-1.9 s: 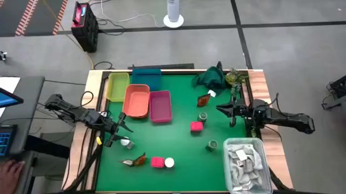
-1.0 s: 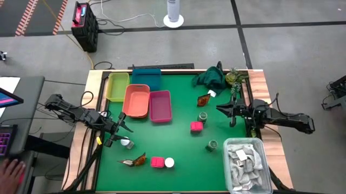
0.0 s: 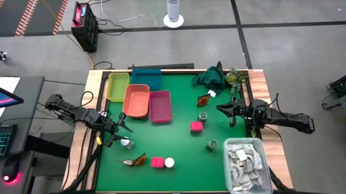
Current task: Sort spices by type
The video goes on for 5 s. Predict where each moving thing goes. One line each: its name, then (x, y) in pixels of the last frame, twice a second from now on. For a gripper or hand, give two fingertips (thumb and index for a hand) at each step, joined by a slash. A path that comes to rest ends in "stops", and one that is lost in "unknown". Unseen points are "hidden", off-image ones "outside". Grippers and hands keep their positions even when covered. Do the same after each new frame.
red-brown spice packet: (203, 100) (203, 100) (203, 100) (203, 100) (203, 100) (203, 100) (202, 100) (200, 99) (198, 98) (187, 101) (173, 104)
robot's left gripper: (133, 134)/(130, 140) (133, 133)/(130, 140) (134, 127)/(132, 133) (135, 122)/(133, 128) (132, 119)/(130, 125) (131, 104)/(132, 109) (129, 99)/(130, 104) (127, 98)/(129, 103) (128, 98)/(129, 104) stops
robot's right gripper: (217, 107)/(217, 105) (217, 107)/(217, 105) (217, 107)/(217, 105) (219, 105)/(218, 103) (219, 105)/(219, 103) (211, 99)/(211, 96) (204, 99)/(206, 91) (206, 100)/(206, 93) (204, 97)/(204, 96) (181, 94)/(181, 93) (165, 94)/(165, 94)

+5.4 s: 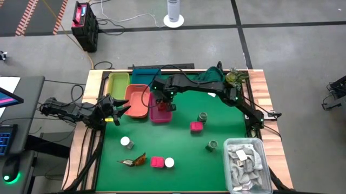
small pink box: (196, 127) (196, 127) (196, 127) (196, 127) (196, 127) (196, 127) (196, 127) hidden (180, 97) (172, 99) (163, 101)
robot's left gripper: (129, 101)/(131, 106) (129, 104)/(130, 109) (137, 113)/(137, 120) (136, 115)/(137, 122) (136, 115)/(137, 122) (136, 112)/(137, 119) (136, 113)/(137, 119) (136, 113)/(137, 119) (135, 111)/(136, 117) (140, 102)/(142, 108) (152, 95)/(155, 103)
robot's right gripper: (163, 100)/(163, 98) (165, 101)/(164, 93) (174, 108)/(174, 99) (180, 126)/(179, 116) (192, 126)/(192, 117) (192, 132)/(192, 119) (192, 132)/(192, 121) (192, 132)/(192, 125) (179, 111)/(179, 103) (169, 99)/(168, 92) (164, 103)/(164, 95)

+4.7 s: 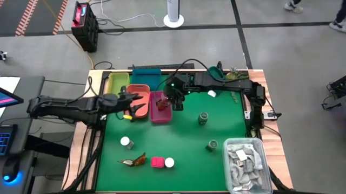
small pink box: (167, 101) (161, 101) (161, 101) (161, 101) (163, 100) (156, 100) stops
robot's left gripper: (144, 98)/(146, 104) (156, 95)/(159, 106) (159, 95)/(162, 105) (160, 99)/(162, 106) (156, 101)/(158, 107) (150, 101)/(152, 108) (151, 101)/(153, 109) (151, 100)/(152, 109) (149, 93)/(151, 104) (150, 90)/(153, 102) (153, 90)/(156, 102)
robot's right gripper: (167, 100)/(167, 92) (164, 103)/(163, 95) (162, 105)/(161, 97) (162, 107)/(160, 97) (171, 105)/(170, 94) (161, 106)/(160, 94) (157, 107)/(156, 96) (157, 105)/(156, 97) (157, 102)/(157, 93) stops

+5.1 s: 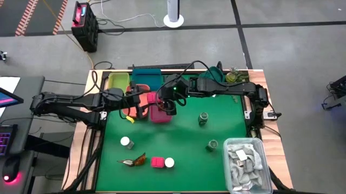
small pink box: (154, 98) (151, 99) (141, 101) (139, 94) (137, 88) (136, 87) (136, 90) (136, 93) stops
robot's left gripper: (153, 91)/(155, 101) (151, 95)/(153, 103) (140, 97)/(142, 104) (135, 82)/(139, 88) (136, 82)/(140, 87) (137, 91)/(140, 96) (136, 90)/(139, 96) (135, 91)/(138, 96) (137, 89)/(140, 94) stops
robot's right gripper: (157, 102)/(156, 94) (158, 104)/(157, 91) (165, 101)/(165, 88) (163, 100)/(164, 87) (166, 98)/(167, 86) (167, 102)/(168, 90) (164, 108)/(164, 96) (163, 111)/(162, 98) stops

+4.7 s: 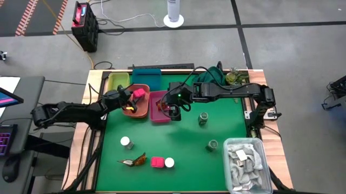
robot's left gripper: (137, 91)/(141, 96) (138, 89)/(143, 96) (142, 91)/(144, 98) (142, 89)/(145, 96) (141, 89)/(143, 96) (136, 93)/(138, 99) (133, 90)/(136, 96) (138, 89)/(141, 96) (142, 112)/(143, 120) (141, 110)/(142, 118) (141, 110)/(142, 118)
robot's right gripper: (162, 111)/(162, 98) (163, 111)/(162, 98) (163, 111)/(162, 99) (162, 114)/(162, 101) (162, 116)/(161, 102) (162, 115)/(161, 102) (162, 116)/(161, 103) (167, 114)/(167, 101) (185, 121)/(185, 109) (199, 119)/(200, 108) (200, 123)/(201, 112)

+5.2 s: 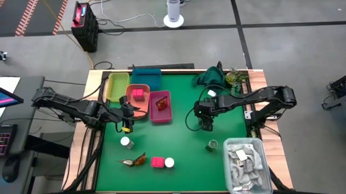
glass jar of green spice: (203, 119) (192, 110) (175, 85) (159, 74) (154, 72) (155, 75) (156, 77) (157, 78) (157, 79) hidden hidden
hand on the right: outside outside outside (170, 193)/(174, 189) (167, 192)/(169, 182) (169, 190)/(171, 180) (168, 190)/(171, 179) (168, 189)/(170, 179) (168, 188)/(170, 178) stops
robot's left gripper: (141, 109)/(142, 117) (154, 105)/(155, 113) (149, 95)/(151, 103) (140, 88)/(144, 95) (139, 90)/(143, 97) (138, 89)/(143, 96) (141, 90)/(145, 97) stops
robot's right gripper: (201, 122)/(202, 114) (191, 112)/(192, 105) (177, 86)/(178, 78) (159, 75)/(161, 67) (153, 74)/(154, 68) (156, 75)/(158, 69) (155, 75)/(157, 69) (155, 79)/(157, 73) stops

